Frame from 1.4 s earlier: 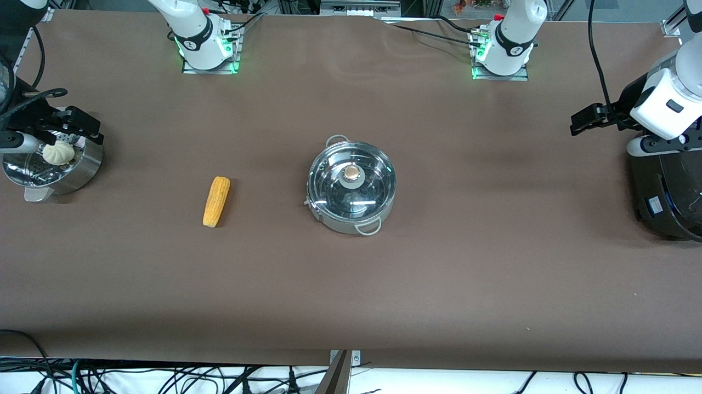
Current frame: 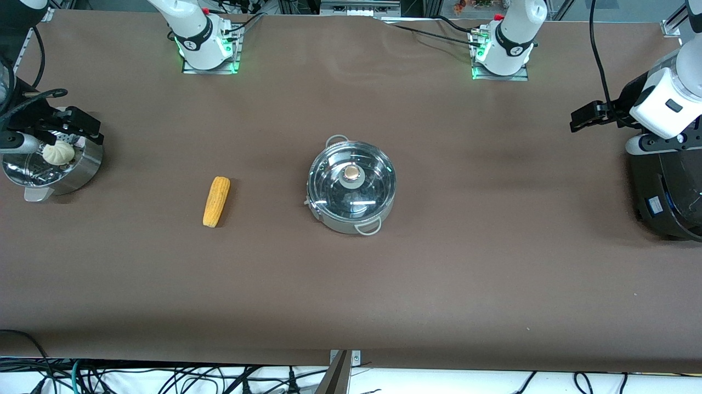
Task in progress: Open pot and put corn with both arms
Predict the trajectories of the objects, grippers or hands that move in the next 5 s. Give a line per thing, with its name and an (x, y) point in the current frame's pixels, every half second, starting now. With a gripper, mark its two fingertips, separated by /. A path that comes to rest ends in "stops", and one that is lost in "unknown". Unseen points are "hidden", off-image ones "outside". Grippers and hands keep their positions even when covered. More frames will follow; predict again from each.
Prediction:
yellow corn cob: (216, 201) (216, 201) (216, 201) (216, 201) (216, 201) (216, 201) (216, 201) (216, 201) (216, 201) (231, 197) (262, 189)
glass pot lid with knob: (351, 180) (351, 180) (351, 180) (351, 180) (351, 180) (351, 180) (351, 180) (351, 180) (351, 180) (380, 178) (436, 176)
robot's left gripper: (573, 127)/(616, 123) (573, 127)/(616, 123) (573, 127)/(616, 123) (555, 132)/(595, 130) (506, 144)/(545, 140) (399, 166)/(433, 155) (354, 180)/(385, 166) (338, 184)/(367, 170) (339, 182)/(364, 171) (344, 182)/(359, 175) (362, 179)/(379, 172)
robot's right gripper: (56, 142)/(100, 141) (57, 141)/(100, 141) (57, 141)/(100, 141) (57, 141)/(101, 141) (58, 141)/(101, 141) (64, 141)/(106, 140) (127, 185)/(162, 184) (186, 203)/(215, 207) (195, 200)/(224, 202) (208, 199)/(223, 200) (197, 203)/(207, 204)

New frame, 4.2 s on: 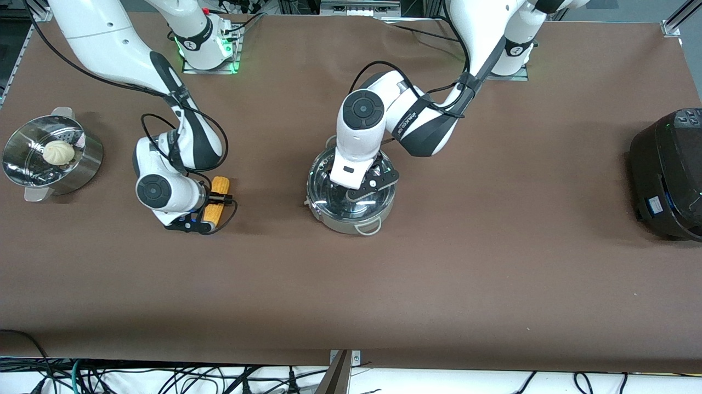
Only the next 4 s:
yellow corn cob: (216, 201) (247, 193) (277, 185) (308, 177) (345, 178) (349, 184) (347, 189) stops
glass pot lid with knob: (351, 180) (408, 177) (464, 174) (521, 172) (523, 182) stops
robot's left gripper: (342, 183)/(361, 174) (345, 182)/(360, 175) (416, 175)/(435, 170) (518, 170)/(536, 169) (522, 176)/(537, 179) (515, 177)/(534, 181) (534, 162)/(565, 167) (584, 113)/(627, 114) (598, 92)/(644, 90)
robot's right gripper: (199, 197)/(224, 199) (206, 205)/(219, 207) (215, 191)/(225, 193) (302, 176)/(313, 177) (347, 174)/(357, 175) (335, 179)/(364, 182) (256, 199)/(291, 202) (147, 178)/(187, 183) (79, 147)/(120, 149)

